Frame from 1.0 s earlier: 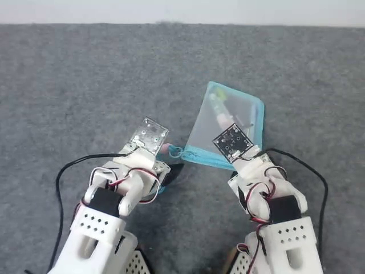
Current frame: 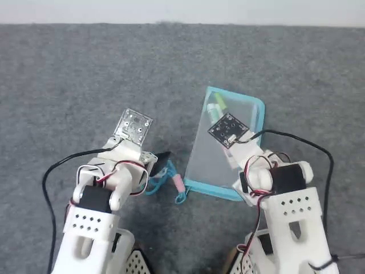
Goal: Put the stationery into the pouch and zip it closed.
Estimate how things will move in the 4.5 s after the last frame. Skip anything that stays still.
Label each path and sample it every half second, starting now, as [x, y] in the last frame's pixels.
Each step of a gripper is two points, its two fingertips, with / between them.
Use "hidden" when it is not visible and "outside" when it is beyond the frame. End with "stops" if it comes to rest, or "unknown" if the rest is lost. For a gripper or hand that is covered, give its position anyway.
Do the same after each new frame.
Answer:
left gripper: [140, 141]/[171, 152] [133, 134]/[157, 142] [115, 129]/[118, 129] [106, 139]/[109, 139] [107, 155]/[111, 155] stops
right gripper: [234, 154]/[243, 147] [239, 147]/[248, 141] [244, 152]/[248, 149] [249, 167]/[252, 165] [249, 173]/[252, 171] stops

